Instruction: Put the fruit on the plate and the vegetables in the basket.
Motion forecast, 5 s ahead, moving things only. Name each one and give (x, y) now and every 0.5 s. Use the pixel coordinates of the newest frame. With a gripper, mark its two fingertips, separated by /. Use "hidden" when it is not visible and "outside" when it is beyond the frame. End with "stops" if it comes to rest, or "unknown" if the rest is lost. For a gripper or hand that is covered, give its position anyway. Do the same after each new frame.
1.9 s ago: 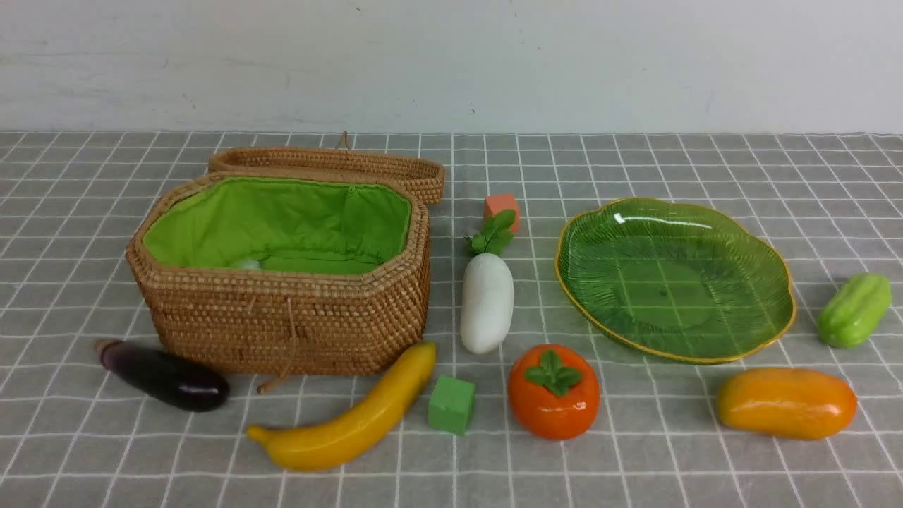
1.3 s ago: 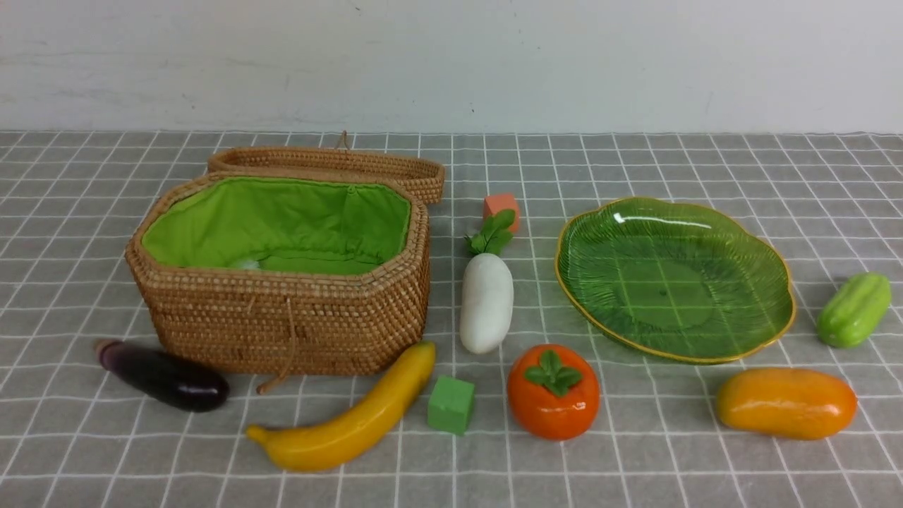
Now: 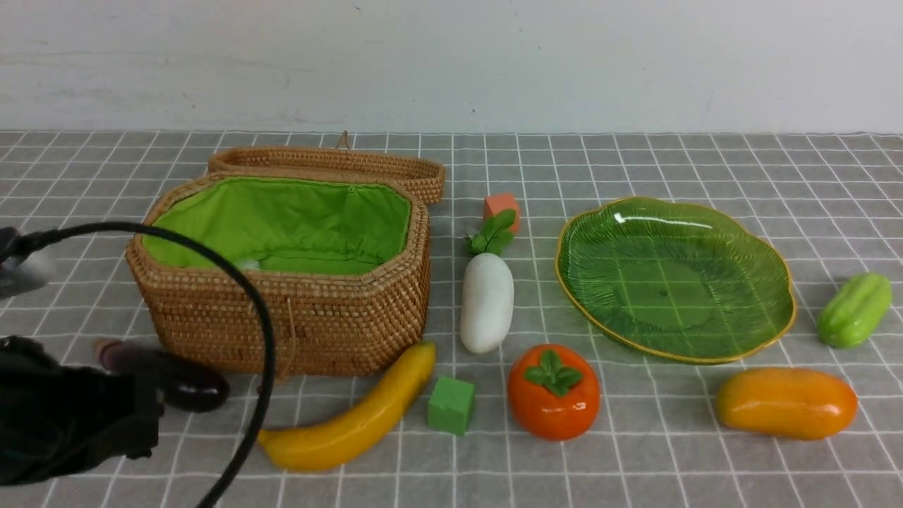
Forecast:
purple eggplant: (164, 375) (164, 375) (163, 376) (158, 380) (153, 385) (157, 365) (194, 248) (243, 168) (280, 226) (308, 268) hidden
robot's left gripper: (146, 434)/(146, 434) (26, 377)/(26, 377) (45, 334)/(46, 334) (59, 350)/(91, 328) (72, 383)/(122, 345) (79, 396)/(111, 374) outside/(26, 283) (316, 111)/(323, 141) (332, 152)/(339, 209) (312, 223)/(327, 237) (314, 397)/(348, 433)

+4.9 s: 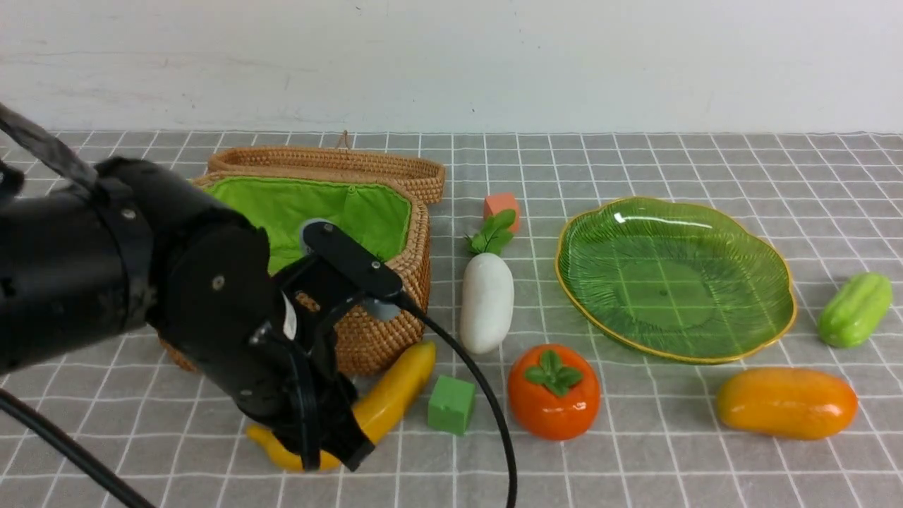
yellow banana: (356, 422) (353, 428) (486, 338) (620, 249) (667, 281) (696, 308) stops
red-orange persimmon: (553, 391) (553, 391) (553, 391) (553, 391) (553, 391) (553, 391) (553, 391) (551, 389) (554, 377) (577, 342) (650, 226)
robot's left gripper: (308, 405)/(333, 430) (331, 425)/(364, 469) (326, 441)/(348, 472) (583, 239)/(614, 271) (660, 289)/(686, 314) (608, 271)/(661, 322) (507, 392)/(512, 399) (566, 366)/(594, 433) (547, 348)/(573, 414) (537, 349)/(561, 402) (653, 197)/(697, 239)

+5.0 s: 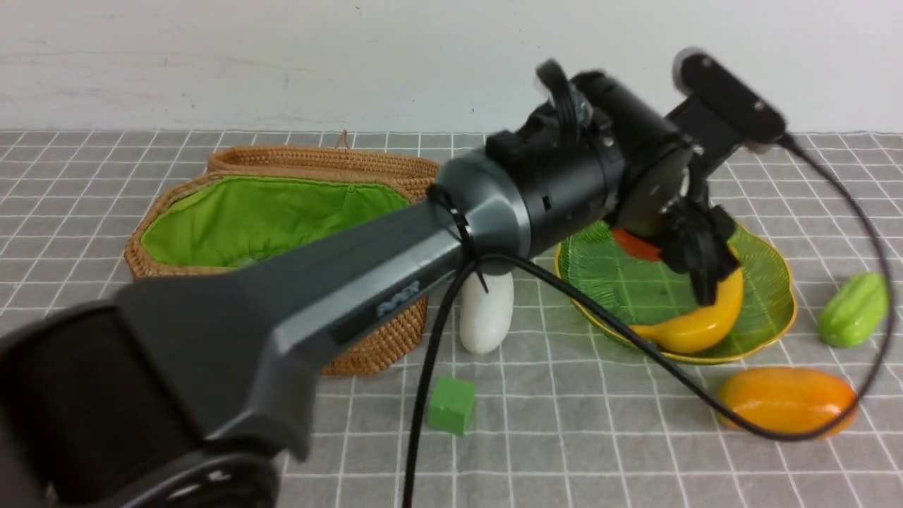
red-orange persimmon: (650, 226) (642, 289) (687, 285) stops
white radish with green leaves: (487, 288) (487, 288) (487, 288) (487, 289) (487, 290) (490, 293) (490, 297) (488, 296) (486, 267) (398, 190) (274, 207)
robot's left gripper: (653, 197)/(697, 239) (640, 250)/(685, 302) (550, 243)/(592, 265) (469, 272)/(519, 294) (472, 281)/(509, 297) (472, 280)/(515, 298) (486, 259)/(539, 294) (468, 282)/(515, 318) (471, 293)/(508, 322) (445, 98)/(489, 146) (262, 194)/(273, 242)

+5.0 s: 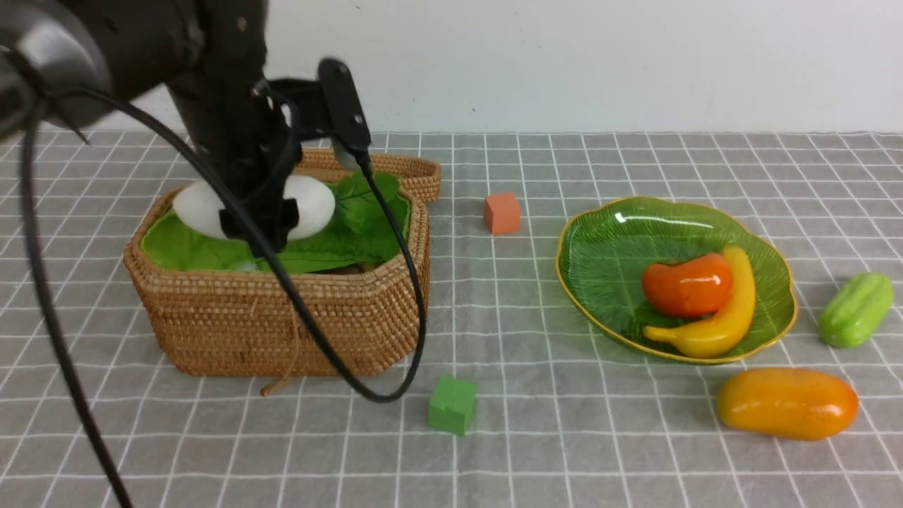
red-orange persimmon: (687, 285) (687, 285) (687, 285) (687, 285) (687, 285) (687, 285) (689, 285) (696, 278) (694, 268) (690, 258) (689, 257)
white radish with green leaves: (274, 207) (279, 261) (279, 282) hidden hidden hidden hidden hidden hidden hidden hidden
orange mango: (786, 404) (786, 404) (786, 404) (786, 404) (797, 409) (815, 419) (690, 277) (650, 259) (640, 276) (631, 292) (630, 295)
green gourd: (855, 310) (855, 310) (855, 310) hidden hidden hidden (856, 310) (856, 310) (856, 310) (856, 310) (838, 263)
robot's left gripper: (262, 194)/(273, 242) (250, 181)/(301, 225) (239, 330)/(239, 330) (51, 497)/(51, 497) (76, 480)/(76, 480) (86, 471)/(86, 471) (97, 418)/(97, 418) (112, 419)/(112, 419) (114, 397)/(114, 397) (113, 389)/(113, 389) (96, 360)/(96, 360)
robot's right gripper: outside outside (852, 429)/(875, 412) (804, 422)/(835, 378) (785, 438)/(798, 383) (784, 457)/(805, 411) (630, 246)/(683, 241) (609, 255)/(666, 251) (655, 214)/(712, 211) (843, 276)/outside (819, 310)/(865, 326)

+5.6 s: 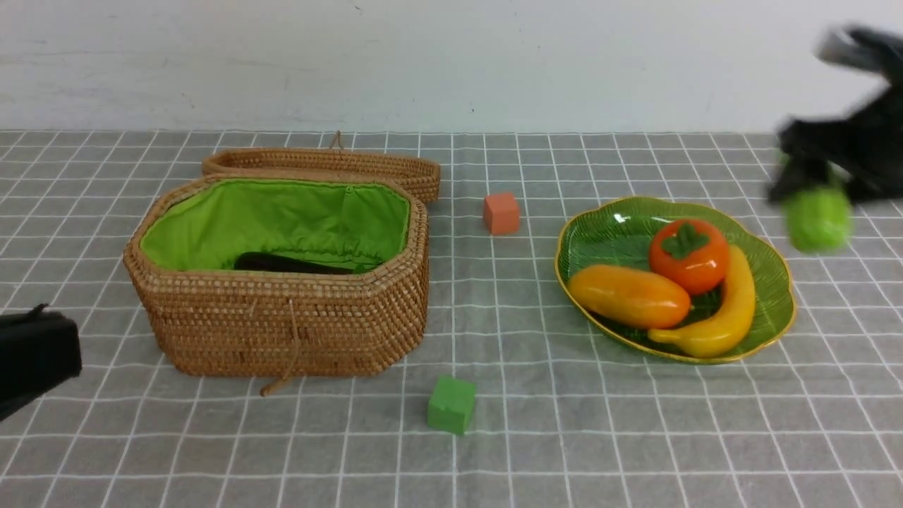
green gourd: (814, 202) (422, 196) (300, 226) (323, 241) stops
robot's left gripper: (73, 337)/(74, 338) outside outside (55, 381)/(57, 382) (121, 474)/(124, 477) (119, 490)/(124, 493) (118, 493)/(125, 498) (117, 497)/(125, 503) (115, 500)/(125, 506) outside outside
robot's right gripper: (759, 201)/(807, 210) (266, 146)/(302, 111) (327, 197)/(375, 164) (710, 161)/(710, 161) outside outside outside outside stops

